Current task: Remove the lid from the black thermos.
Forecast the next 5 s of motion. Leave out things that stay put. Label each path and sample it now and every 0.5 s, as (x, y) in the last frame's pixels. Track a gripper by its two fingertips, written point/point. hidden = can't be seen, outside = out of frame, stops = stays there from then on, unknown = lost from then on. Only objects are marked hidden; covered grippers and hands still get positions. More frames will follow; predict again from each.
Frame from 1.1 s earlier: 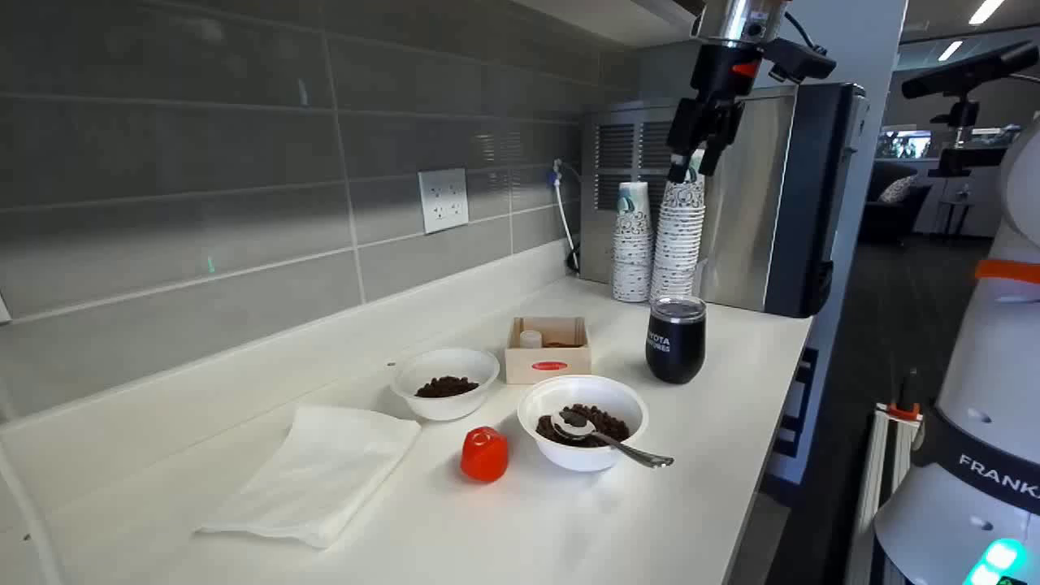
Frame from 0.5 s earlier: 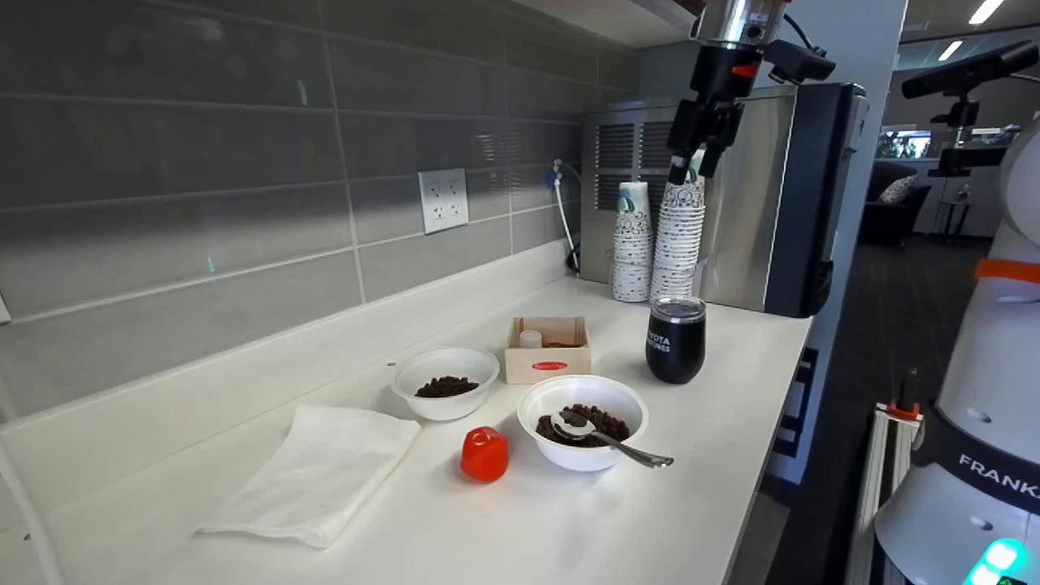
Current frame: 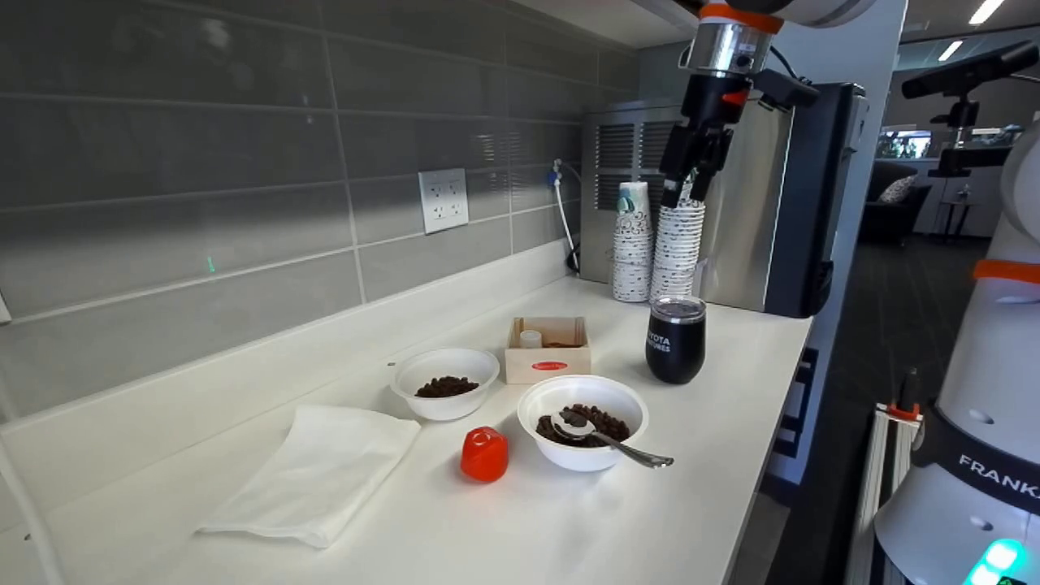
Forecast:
gripper: (695, 200)/(669, 208) (690, 230)/(666, 236) (683, 257)/(658, 266) (667, 290)/(641, 300) (667, 298)/(640, 310) (678, 295)/(651, 311) (680, 297)/(652, 313) (691, 298)/(663, 314) stops

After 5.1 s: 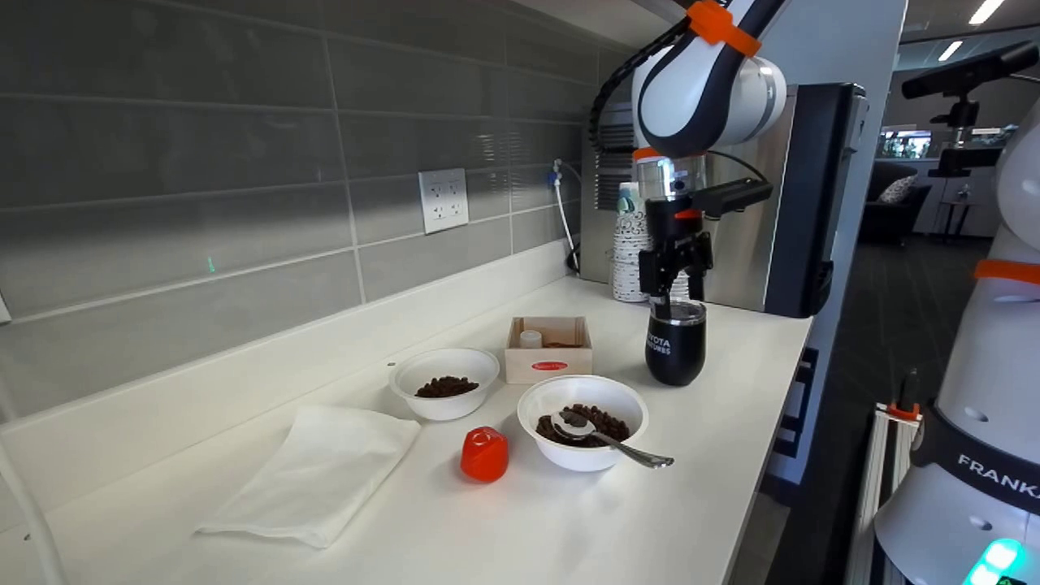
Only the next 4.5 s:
clear plastic thermos lid: (678, 309) (674, 299) (680, 285) (682, 284) (677, 301) (673, 318) (667, 337) stops
gripper: (695, 301)/(666, 318) (691, 293)/(662, 310) (690, 273)/(661, 286) (707, 271)/(674, 274) (700, 275)/(662, 276) (694, 304)/(653, 304) (693, 333)/(650, 336) (702, 316)/(658, 323) (707, 279)/(667, 291) (689, 226)/(648, 234)

